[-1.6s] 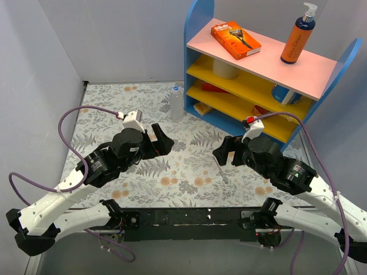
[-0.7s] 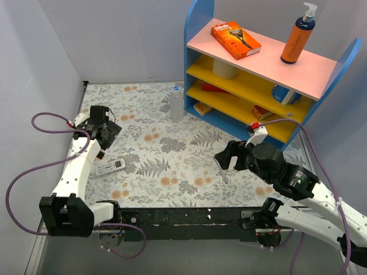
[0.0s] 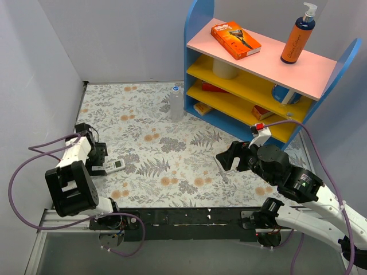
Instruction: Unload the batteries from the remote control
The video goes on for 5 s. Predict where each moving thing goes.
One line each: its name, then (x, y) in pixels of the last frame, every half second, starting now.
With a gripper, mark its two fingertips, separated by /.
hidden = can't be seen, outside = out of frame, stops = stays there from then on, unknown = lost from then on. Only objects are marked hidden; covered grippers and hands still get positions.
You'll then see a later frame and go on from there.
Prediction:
white remote control: (110, 167) (111, 167) (111, 167) (121, 167) (143, 160) (152, 166) (156, 170) (159, 172) (161, 173) (160, 171) hidden
robot's left gripper: (105, 175)/(105, 156) (106, 176)/(106, 161) (107, 175)/(108, 165) (118, 173)/(121, 162) (143, 160)/(148, 151) (151, 166)/(157, 159) (155, 169)/(162, 162) (154, 171)/(165, 162) (151, 162)/(165, 152) (120, 153)/(134, 139) (122, 162)/(135, 149)
robot's right gripper: (217, 155)/(234, 152) (216, 156)/(233, 153) (212, 160)/(227, 155) (199, 155)/(211, 144) (178, 171)/(179, 156) (167, 179)/(164, 169) (162, 181)/(158, 175) (161, 179)/(158, 176) (159, 171)/(159, 171) (160, 180)/(158, 167) (161, 177)/(159, 166)

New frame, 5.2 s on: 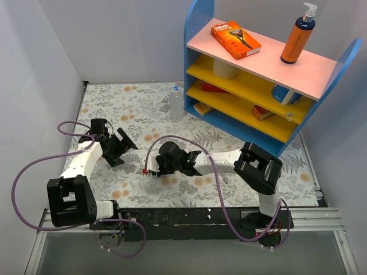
white remote control: hidden (166, 160) (172, 158) (177, 156) (179, 154) (181, 159) (180, 163) stops
robot's left gripper: (124, 162)/(137, 148) (130, 161)/(142, 148) (144, 168)/(154, 156) (147, 170)/(158, 158) (152, 165)/(163, 153) (165, 162)/(176, 152) (170, 161)/(176, 155) (150, 154)/(162, 143) (138, 158)/(149, 146) (140, 161)/(151, 150) (146, 167)/(155, 156)
robot's right gripper: (158, 170)/(158, 165) (161, 164)/(162, 161) (169, 157)/(171, 156) (175, 154)/(176, 152) (178, 151)/(179, 150) (180, 152)/(181, 152) (181, 160)/(184, 158) (177, 160)/(184, 155) (167, 160)/(175, 153) (171, 160)/(179, 152) (175, 159)/(182, 153)

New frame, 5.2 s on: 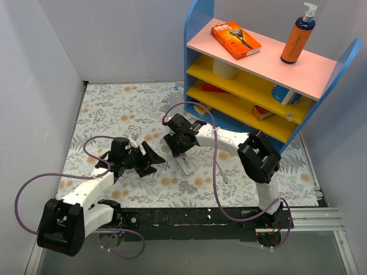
white remote control: (183, 162) (182, 162) (179, 162) (178, 161) (179, 158) (180, 154) (182, 152) (184, 152) (184, 153) (185, 157) (185, 159)
robot's left gripper: (157, 169)/(165, 160) (172, 172)/(181, 165) (178, 169)/(182, 166) (181, 167)/(184, 166) (183, 164)/(184, 162) (184, 161)/(185, 160) (184, 159)/(184, 158) (186, 159)/(188, 156) (188, 155)/(190, 153) (186, 151)/(188, 148) (187, 150)/(188, 149)
robot's right gripper: (175, 155)/(183, 150) (174, 152)/(183, 148) (172, 153)/(180, 150) (180, 149)/(188, 146) (191, 166)/(193, 162) (186, 171)/(186, 168) (185, 170)/(185, 170) (185, 171)/(185, 171) (186, 173)/(186, 173) (188, 177)/(187, 177) (188, 179)/(188, 178)

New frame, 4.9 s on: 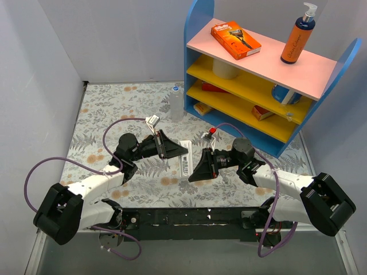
white remote control: (186, 159) (181, 156) (168, 159) (165, 167) (163, 172) (163, 175) (163, 175) (163, 175) (163, 175) (164, 172) (164, 171)
thin clear-handled screwdriver: (221, 170) (221, 170) (221, 170) (221, 170) hidden hidden hidden (201, 184) stops
robot's left gripper: (187, 150)/(188, 149) (179, 145)/(180, 144) (169, 154)/(171, 152) (166, 159)/(168, 158) (164, 162)/(167, 161) (163, 169)/(166, 167) (163, 168)/(166, 167) (163, 168)/(165, 166) (163, 168)/(165, 166) (163, 166)/(165, 165) (164, 164)/(166, 162)
robot's right gripper: (188, 179)/(188, 178) (192, 168)/(195, 164) (210, 168)/(220, 164) (218, 169)/(223, 167) (213, 168)/(213, 168) (199, 180)/(199, 180) (201, 186)/(198, 181) (192, 175)/(192, 166) (202, 161)/(206, 161) (212, 170)/(217, 174) (211, 175)/(215, 179)

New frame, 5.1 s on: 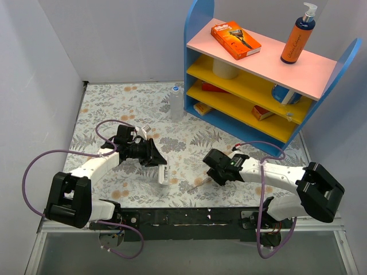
white remote control: (164, 171) (167, 174) (169, 176) stops
robot's left gripper: (164, 164)/(166, 162) (169, 166)/(171, 165) (171, 168)/(173, 166) stops
robot's right gripper: (210, 174)/(215, 179) (193, 163)/(201, 160) (175, 176)/(177, 164) (169, 185)/(169, 173) (167, 184)/(168, 172) (168, 185)/(169, 174) (168, 186)/(169, 175) (167, 185)/(168, 177) (169, 184)/(170, 177) (169, 183)/(170, 177) (173, 178)/(174, 172)

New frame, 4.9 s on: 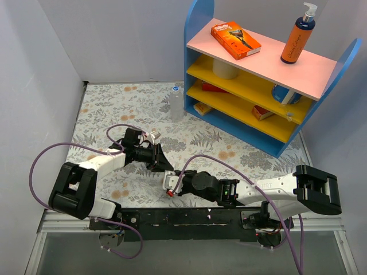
robot's right gripper: (173, 177)/(174, 171) (169, 180)/(171, 170) (168, 188)/(169, 178) stops

